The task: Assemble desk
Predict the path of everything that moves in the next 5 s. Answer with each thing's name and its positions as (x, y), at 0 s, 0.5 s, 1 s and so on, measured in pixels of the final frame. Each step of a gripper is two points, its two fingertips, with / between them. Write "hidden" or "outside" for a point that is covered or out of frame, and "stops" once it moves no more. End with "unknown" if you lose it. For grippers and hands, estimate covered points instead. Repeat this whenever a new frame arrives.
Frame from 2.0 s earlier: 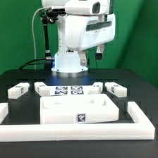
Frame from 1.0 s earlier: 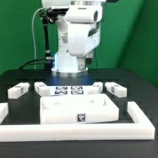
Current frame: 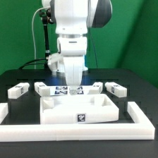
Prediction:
white desk top: (78, 109) (78, 109) (77, 110) (75, 113) (83, 115) (95, 117) stops
gripper: (73, 94)/(71, 86) (73, 108)/(72, 99) (73, 107)/(73, 102) (73, 105)/(73, 104) (76, 105)/(76, 105) (94, 110)/(94, 110) (94, 112)/(93, 108) (94, 115)/(93, 106) (95, 114)/(94, 105) (111, 94)/(117, 87) (116, 92)/(129, 87)

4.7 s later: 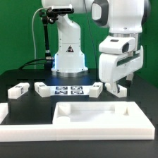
white desk leg: (116, 90) (116, 90) (116, 90) (116, 90) (116, 90) (116, 90) (116, 90) (115, 84) (114, 70) (115, 66) (116, 64)
gripper: (118, 93)/(128, 86) (119, 90)/(135, 86) (121, 89)/(138, 85) (124, 91)/(139, 87) (117, 90)/(132, 86) (114, 90)/(129, 88) (114, 92)/(125, 90) (116, 92)/(123, 91) (118, 77)/(125, 75) (118, 70)/(126, 69) (114, 57)/(123, 55)

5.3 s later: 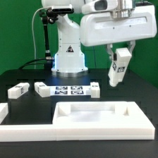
white desk leg: (119, 66) (114, 72) (118, 78) (126, 85) (133, 92) (130, 92) (132, 99) stops
gripper: (117, 61)/(127, 59) (108, 61)/(120, 60) (111, 66)/(122, 65) (126, 70)/(138, 69) (128, 79)/(139, 78) (124, 80)/(135, 79) (126, 87)/(138, 86) (121, 88)/(142, 86) (119, 88)/(144, 86) (116, 81)/(142, 78) (123, 88)/(150, 82)

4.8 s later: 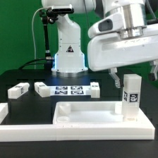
gripper: (122, 85)/(149, 80) (119, 91)/(146, 86) (125, 90)/(139, 88) (125, 90)/(138, 90) (126, 89)/(133, 91) (119, 90)/(142, 91) (121, 90)/(150, 87) (129, 89)/(152, 86) (124, 90)/(137, 89) (123, 89)/(131, 91) (122, 88)/(138, 91)

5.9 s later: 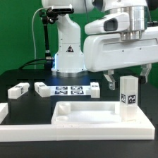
white desk leg: (129, 101) (127, 101) (128, 101) (128, 102) (133, 102) (131, 102) (129, 101) (130, 102) stops
gripper: (117, 88)/(141, 84) (123, 87)/(135, 86) (121, 87)/(134, 88) (120, 87)/(131, 88) (133, 86)/(136, 89) (131, 84)/(139, 88) (126, 84)/(148, 86) (118, 89)/(147, 89) (126, 89)/(138, 90) (129, 89)/(134, 91) (132, 89)/(132, 91)

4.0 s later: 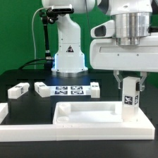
white desk top: (95, 117) (95, 117) (95, 117) (92, 115) stops
white desk leg: (131, 102) (131, 102) (131, 102) (126, 102) (124, 101) stops
gripper: (126, 89)/(138, 90) (129, 89)/(134, 91) (132, 89)/(132, 91) (132, 89)/(130, 92) (137, 70)/(136, 73) (137, 63)/(136, 65) (133, 59)/(141, 58) (129, 59)/(145, 56) (117, 75)/(139, 73) (116, 78)/(139, 76) (97, 79)/(118, 77)

